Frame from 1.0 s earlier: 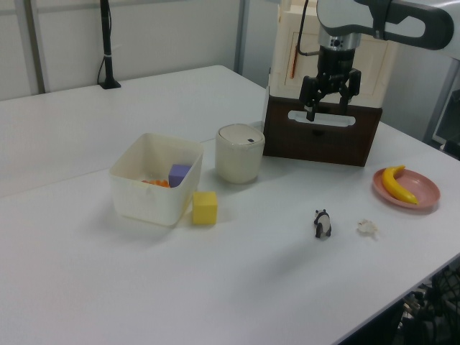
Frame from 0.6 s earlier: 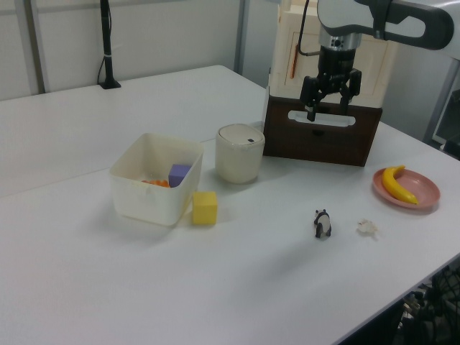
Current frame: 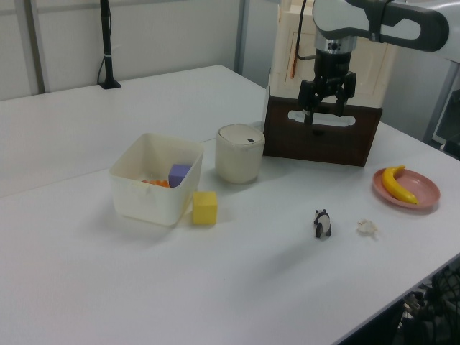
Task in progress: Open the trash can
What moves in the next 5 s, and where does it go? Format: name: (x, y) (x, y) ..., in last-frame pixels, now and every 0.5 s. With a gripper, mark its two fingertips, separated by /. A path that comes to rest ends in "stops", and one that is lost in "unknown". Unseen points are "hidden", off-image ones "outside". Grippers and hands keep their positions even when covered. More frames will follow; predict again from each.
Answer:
small cream lidded trash can: (239, 153) (239, 153) (239, 153) (239, 153) (239, 153) (239, 153) (239, 153) (237, 150) (236, 143) stops
gripper: (337, 116)/(310, 124) (331, 116)/(305, 124) (324, 121)/(310, 126) (316, 125)/(316, 125) (289, 120)/(289, 120) (267, 117)/(266, 117) (252, 131)/(252, 131) (247, 133)/(247, 133) (265, 119)/(265, 119) (298, 121)/(295, 122) (317, 115)/(302, 121)

